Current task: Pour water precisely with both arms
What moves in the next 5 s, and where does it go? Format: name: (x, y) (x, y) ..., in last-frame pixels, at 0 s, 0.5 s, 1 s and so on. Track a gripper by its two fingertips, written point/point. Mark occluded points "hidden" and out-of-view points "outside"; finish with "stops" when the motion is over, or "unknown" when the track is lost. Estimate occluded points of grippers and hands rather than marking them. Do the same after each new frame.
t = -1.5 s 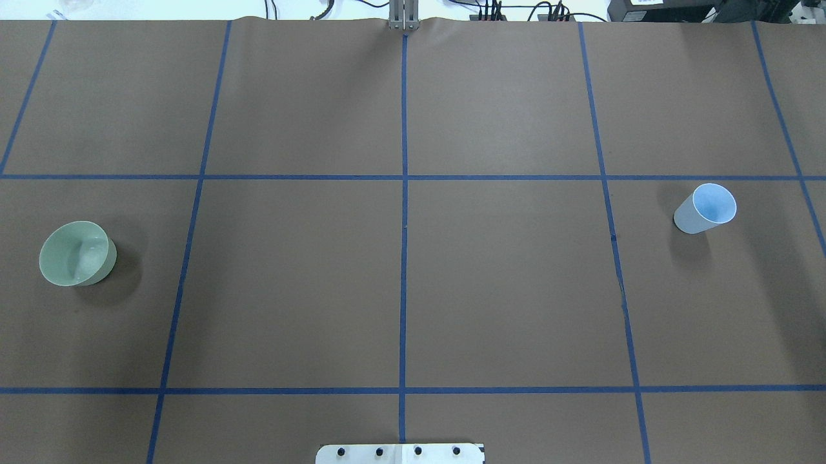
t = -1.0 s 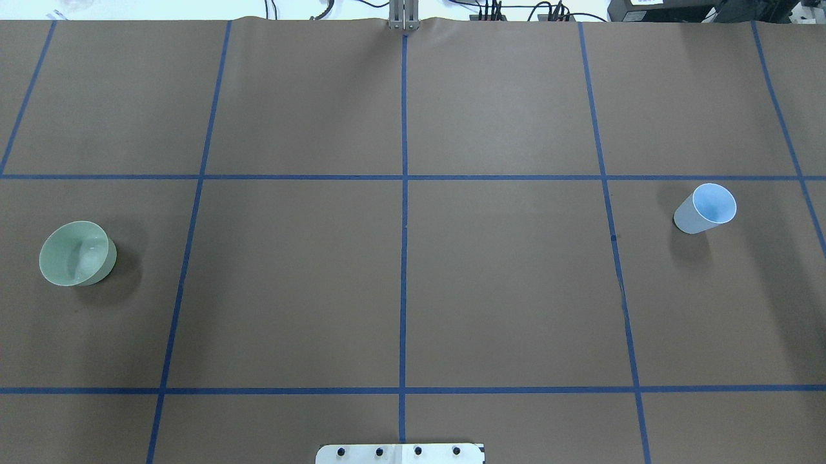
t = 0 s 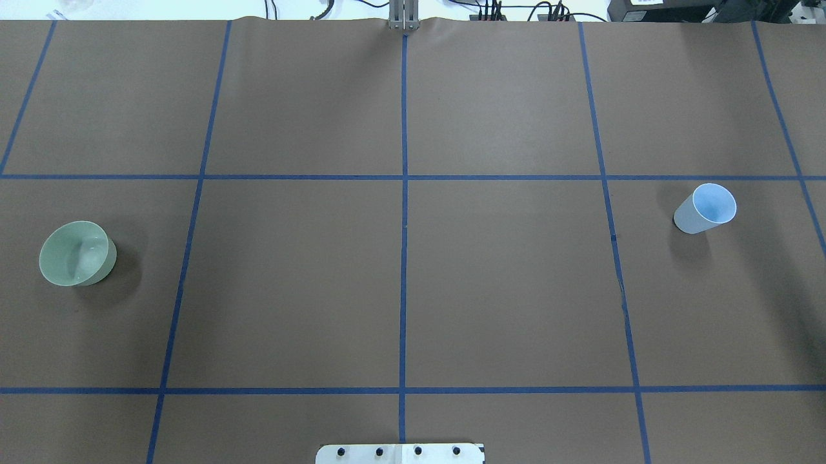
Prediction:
pale green bowl: (77, 254) (77, 254) (77, 254) (77, 254) (77, 254) (81, 254) (104, 245) (192, 229) (279, 233) (360, 248) (409, 266)
robot's left gripper: outside outside outside (0, 208)/(44, 222) (31, 236)/(68, 247) (56, 244)/(66, 248) (81, 238)/(82, 239) (157, 214)/(158, 214) (292, 232)/(293, 232) (363, 243)/(364, 243) (381, 258)/(382, 259)

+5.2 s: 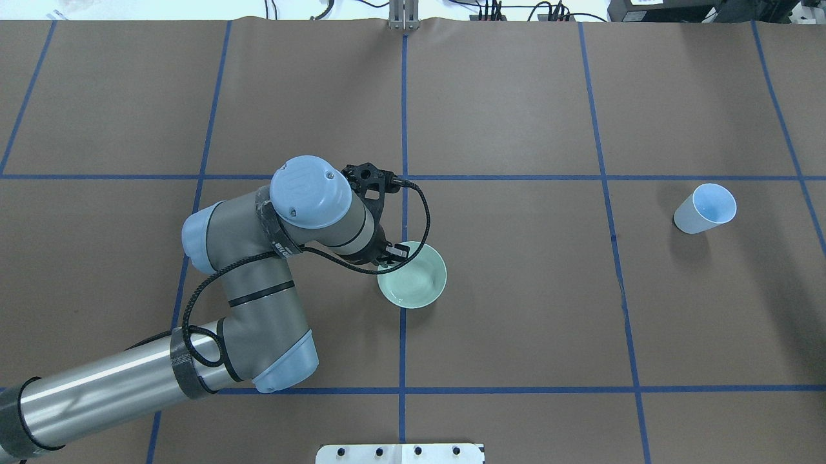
robot's left gripper: (382, 261)/(386, 262) (356, 235)/(391, 243) (240, 177)/(293, 197) (45, 109)/(96, 137) outside outside stops
robot's right gripper: outside outside outside outside (740, 163)/(795, 169) (665, 191)/(721, 204) (660, 215)/(714, 232) (670, 218)/(720, 237) (670, 214)/(718, 233) (682, 209)/(730, 228) (690, 188)/(737, 209)

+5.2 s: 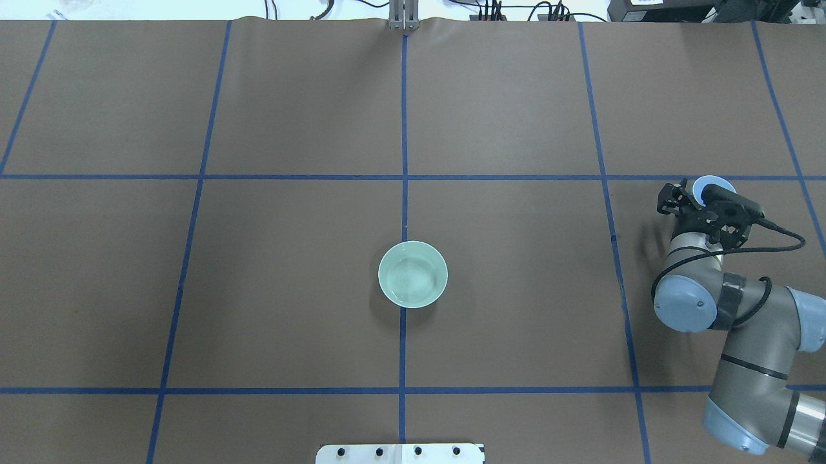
light blue cup: (706, 201) (709, 195) (713, 183) (669, 180) (625, 179) (571, 209) (516, 232) (477, 244) (458, 256) (451, 273) (461, 285)
robot's right gripper: (685, 183)/(731, 204) (690, 180)/(734, 200) (698, 167)/(735, 181) (658, 159)/(695, 167) (600, 170)/(634, 167) (551, 211)/(579, 192) (489, 245)/(507, 215) (460, 257)/(477, 227) (437, 269)/(456, 238) (431, 285)/(450, 254) (442, 297)/(463, 266)

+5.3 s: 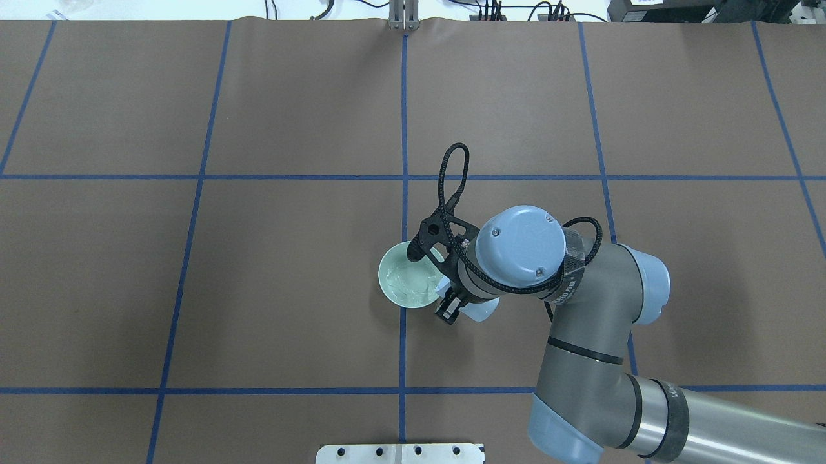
light blue cup: (467, 293) (462, 296) (456, 299) (447, 296) (435, 288) (429, 261) (448, 223) (507, 178) (601, 164) (667, 186) (703, 203)
robot's right gripper: (445, 305)/(466, 274) (433, 310)/(457, 280) (432, 312)/(457, 281) (425, 313)/(451, 283) (413, 303)/(439, 273) (397, 279)/(425, 252) (414, 222)/(447, 203) (482, 171)/(519, 164) (575, 151)/(613, 156) (660, 173)/(699, 180) (683, 191)/(721, 199)

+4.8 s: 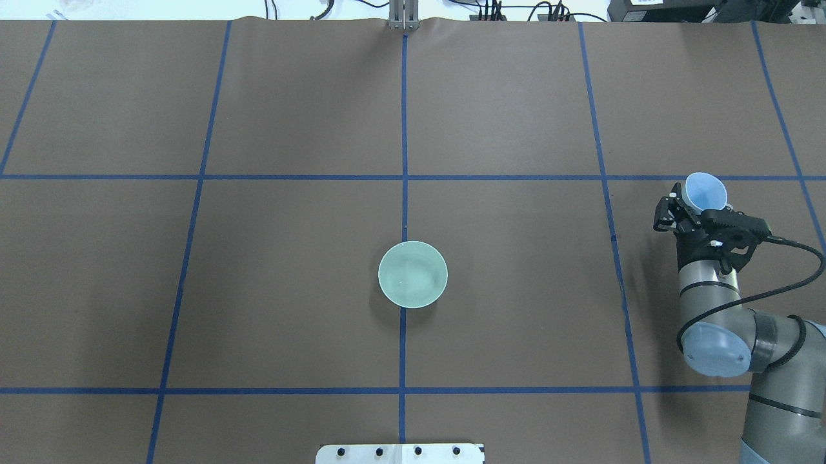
robot's left gripper: outside outside outside outside outside outside (61, 132)/(102, 145) (202, 185)/(250, 186) (304, 241)/(355, 236) (349, 270)/(395, 264) (363, 284)/(395, 281)
robot's right gripper: (677, 186)/(716, 193) (689, 191)/(726, 200) (686, 187)/(735, 201) (683, 176)/(733, 190) (681, 142)/(736, 152) (717, 104)/(776, 102) (814, 104)/outside outside outside stops

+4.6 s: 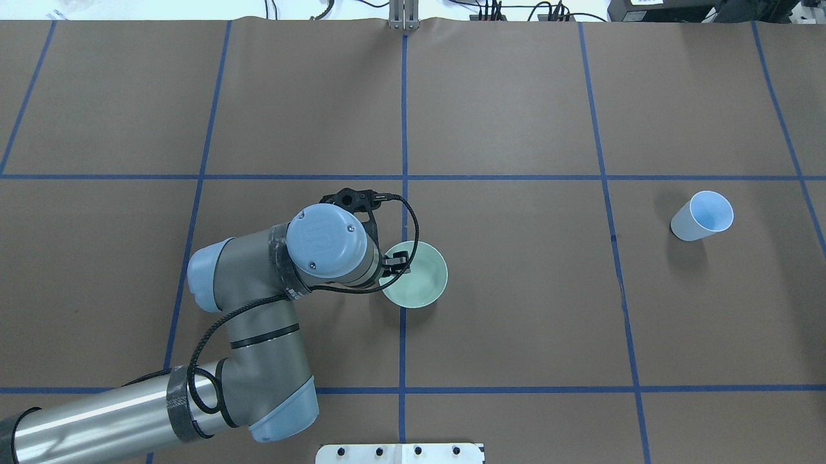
pale green bowl: (413, 275) (417, 278) (399, 273) (333, 251) (245, 236) (145, 226) (110, 220) (103, 220) stops
robot's left gripper: (353, 276)/(396, 271) (375, 283)/(387, 282) (388, 280)/(389, 280) (324, 251)/(325, 251) (195, 216)/(196, 217) (118, 214)/(119, 214) (87, 208)/(88, 208) (77, 208)/(78, 209) (65, 194)/(79, 202) outside/(8, 149) outside

